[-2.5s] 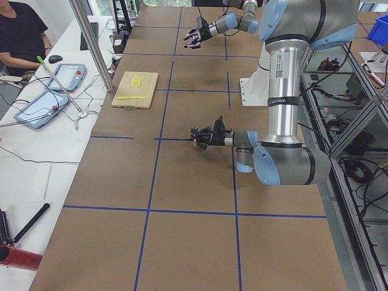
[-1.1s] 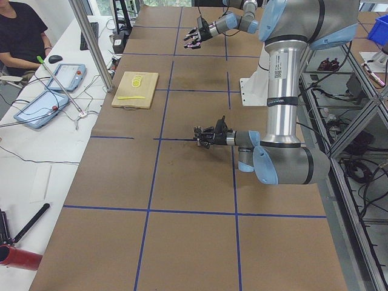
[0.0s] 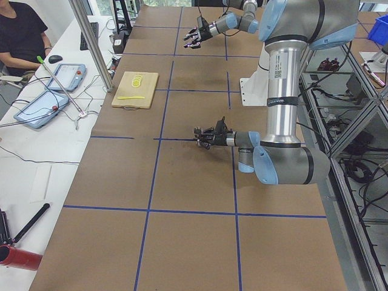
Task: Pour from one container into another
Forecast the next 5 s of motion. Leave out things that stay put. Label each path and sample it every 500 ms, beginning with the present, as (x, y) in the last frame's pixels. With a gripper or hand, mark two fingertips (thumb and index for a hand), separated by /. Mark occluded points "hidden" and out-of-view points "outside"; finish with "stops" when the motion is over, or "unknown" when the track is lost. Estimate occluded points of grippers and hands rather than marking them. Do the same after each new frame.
robot's left gripper: (194, 139)/(195, 136) (194, 139)/(195, 137) (194, 141)/(196, 135) (194, 142)/(197, 134) (198, 143)/(202, 135) (202, 145)/(208, 137) (205, 148)/(212, 137) (208, 153)/(216, 142) (210, 161)/(218, 150) (204, 169)/(213, 158) (192, 169)/(201, 155)

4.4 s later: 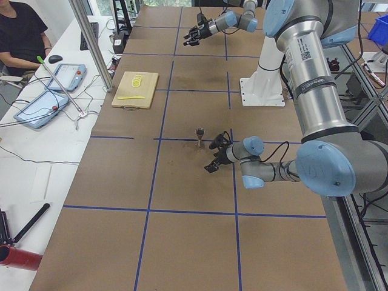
small clear glass: (188, 40) (191, 44) (194, 48) (196, 49) (198, 50) (199, 50) (200, 50) stops
robot's left gripper: (206, 168)/(214, 156) (196, 170)/(205, 157) (182, 169)/(190, 154) (177, 167)/(184, 151) (173, 163)/(180, 147) stops
robot's right gripper: (184, 45)/(183, 40) (185, 46)/(185, 41) (190, 51)/(190, 46) (193, 53)/(193, 49) (194, 53)/(194, 50) (196, 53)/(196, 50) (197, 53)/(197, 49) (198, 54)/(198, 50) (201, 55)/(200, 49) (202, 54)/(201, 48) (207, 50)/(205, 44)

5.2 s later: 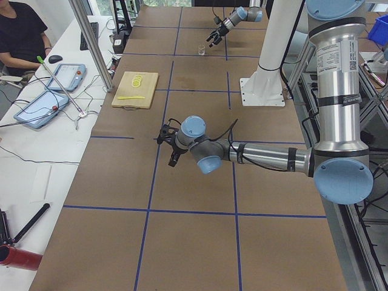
robot's left gripper: (171, 163)/(178, 147) (171, 163)/(178, 148) (172, 164)/(179, 148) (172, 170)/(180, 154) (160, 186)/(169, 170) (148, 192)/(157, 174) (157, 195)/(166, 176) (162, 196)/(170, 177) (161, 189)/(169, 171) (162, 190)/(171, 172) (163, 192)/(173, 174)
robot's right gripper: (209, 48)/(207, 42) (212, 44)/(209, 39) (205, 34)/(203, 30) (197, 23)/(195, 18) (194, 15)/(192, 10) (191, 10)/(190, 6) (191, 9)/(189, 5) stops

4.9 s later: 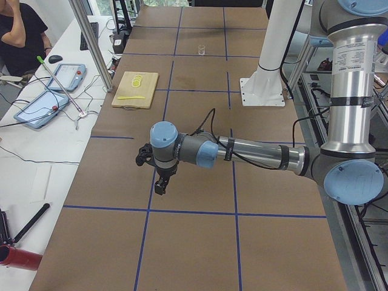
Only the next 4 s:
human hand on the left: (8, 2)/(12, 0) (21, 16)/(25, 16) (34, 30)/(38, 31) (47, 44)/(51, 47) (48, 46)/(52, 49) (48, 46)/(52, 49) stops
robot's left gripper: (163, 192)/(173, 174) (163, 191)/(172, 173) (161, 190)/(169, 171) (161, 190)/(169, 171) (162, 191)/(170, 172) (166, 193)/(172, 174) (171, 197)/(176, 177) (173, 200)/(177, 179) (175, 202)/(180, 182)

